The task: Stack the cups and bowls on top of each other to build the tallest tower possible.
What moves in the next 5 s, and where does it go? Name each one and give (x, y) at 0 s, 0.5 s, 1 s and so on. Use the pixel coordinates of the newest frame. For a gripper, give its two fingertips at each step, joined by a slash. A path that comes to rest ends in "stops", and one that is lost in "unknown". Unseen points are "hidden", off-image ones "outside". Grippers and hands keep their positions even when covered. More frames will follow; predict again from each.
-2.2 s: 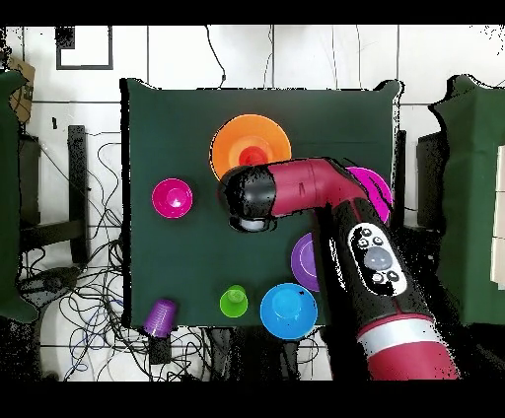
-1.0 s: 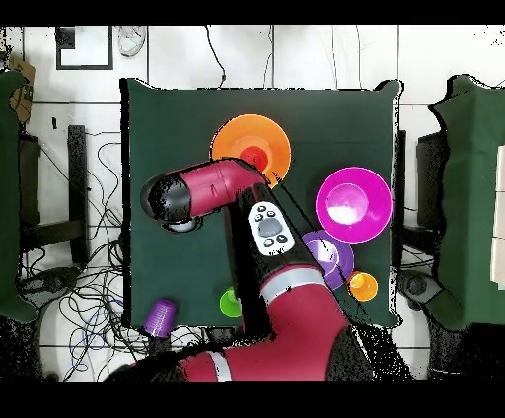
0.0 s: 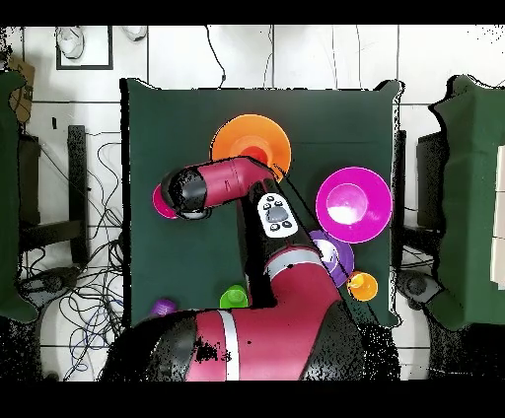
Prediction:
gripper: (194, 191)/(209, 192) (196, 191)/(210, 192) (193, 192)/(208, 194) (189, 198)/(203, 200) (184, 200)/(199, 201) (174, 195)/(190, 197) (173, 195)/(188, 197) (171, 201)/(186, 202) (177, 203)/(191, 205) (185, 203)/(199, 205) (181, 204)/(195, 206)

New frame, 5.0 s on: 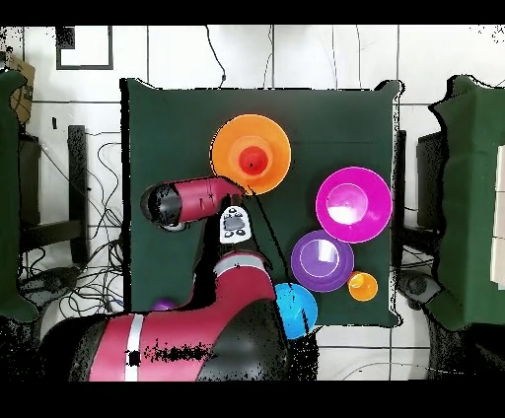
gripper: (181, 204)/(195, 206) (169, 205)/(184, 208) (169, 206)/(184, 209) (174, 203)/(189, 206) (175, 206)/(189, 209) (174, 204)/(188, 208) (174, 202)/(187, 206) (173, 199)/(173, 199) stops

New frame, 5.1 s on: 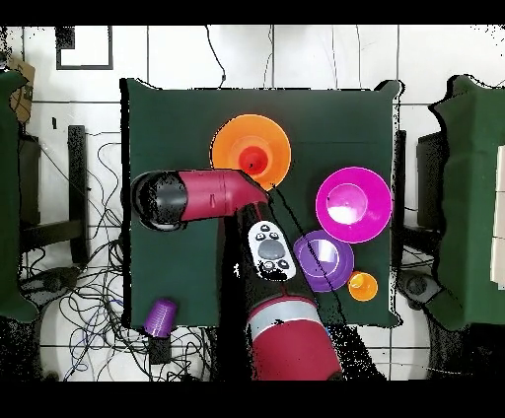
small pink bowl: hidden hidden (208, 135) (221, 135) (248, 134) (229, 136) (211, 145) (220, 152) (234, 165) (249, 170) (260, 175)
gripper: (176, 196)/(176, 196) (194, 169)/(194, 169) (221, 141)/(221, 141) (256, 133)/(256, 133) (263, 138)/(263, 138) (243, 139)/(243, 139) (231, 149)/(231, 149) (239, 157)/(239, 157) (251, 169)/(251, 169) (264, 170)/(264, 170) (274, 176)/(274, 176)

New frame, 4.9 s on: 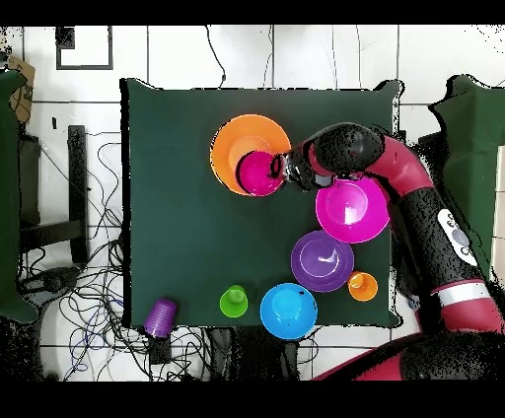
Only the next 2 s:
small pink bowl: (260, 174) (263, 182) (255, 194) (252, 190) (252, 188)
gripper: (272, 173)/(272, 173) (275, 182)/(275, 182) (271, 193)/(271, 193) (269, 189)/(269, 189) (269, 188)/(269, 188)

